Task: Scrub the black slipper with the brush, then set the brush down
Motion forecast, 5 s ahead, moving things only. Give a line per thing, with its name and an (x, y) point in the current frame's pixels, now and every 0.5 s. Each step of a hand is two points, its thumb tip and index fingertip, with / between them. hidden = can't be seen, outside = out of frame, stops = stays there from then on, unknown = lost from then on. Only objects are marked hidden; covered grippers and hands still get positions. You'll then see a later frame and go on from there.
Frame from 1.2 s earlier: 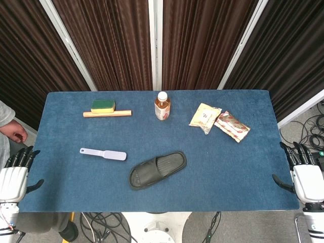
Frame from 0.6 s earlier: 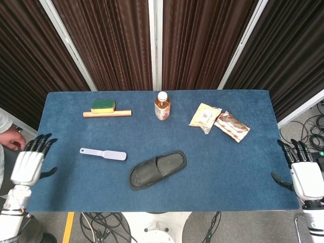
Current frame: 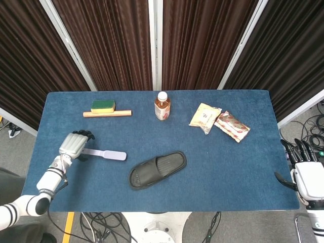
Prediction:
lavender brush: (103, 154) (103, 154) (103, 154) (104, 155) (105, 156) (109, 151) (121, 160) (131, 170) (135, 173) (134, 173) (134, 170)
left robot hand: (86, 159)/(94, 138) (91, 162)/(95, 147) (92, 162)/(95, 149) (94, 162)/(98, 151) (97, 160)/(100, 152) (102, 156)/(105, 148) (111, 162)/(117, 154) (120, 171)/(127, 163) (125, 173)/(131, 166) (124, 173)/(130, 166) (125, 168)/(130, 160)
right robot hand: (275, 173)/(281, 140) (277, 174)/(285, 141) (279, 175)/(287, 142) (281, 175)/(289, 142) (283, 175)/(292, 143) (281, 176)/(290, 143) (270, 174)/(273, 141) (234, 174)/(225, 144) (195, 173)/(176, 150) (179, 168)/(162, 151) (179, 168)/(163, 151)

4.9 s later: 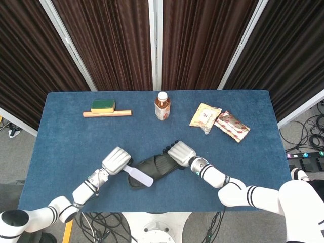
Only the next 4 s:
lavender brush: (134, 173) (132, 171) (132, 168) (134, 158) (135, 177) (138, 157) (131, 151) (131, 146) (132, 144)
left robot hand: (125, 171)/(131, 164) (122, 168)/(128, 160) (121, 164)/(127, 157) (123, 156)/(128, 148) (125, 171)/(131, 162) (127, 154)/(132, 146) (119, 149)/(125, 141) (123, 147)/(124, 127) (92, 152)/(91, 124)
right robot hand: (179, 168)/(163, 151) (179, 168)/(163, 151) (179, 168)/(162, 152) (179, 169)/(162, 152) (179, 169)/(162, 153) (179, 169)/(162, 153) (183, 166)/(162, 144) (201, 158)/(183, 131) (234, 157)/(224, 127)

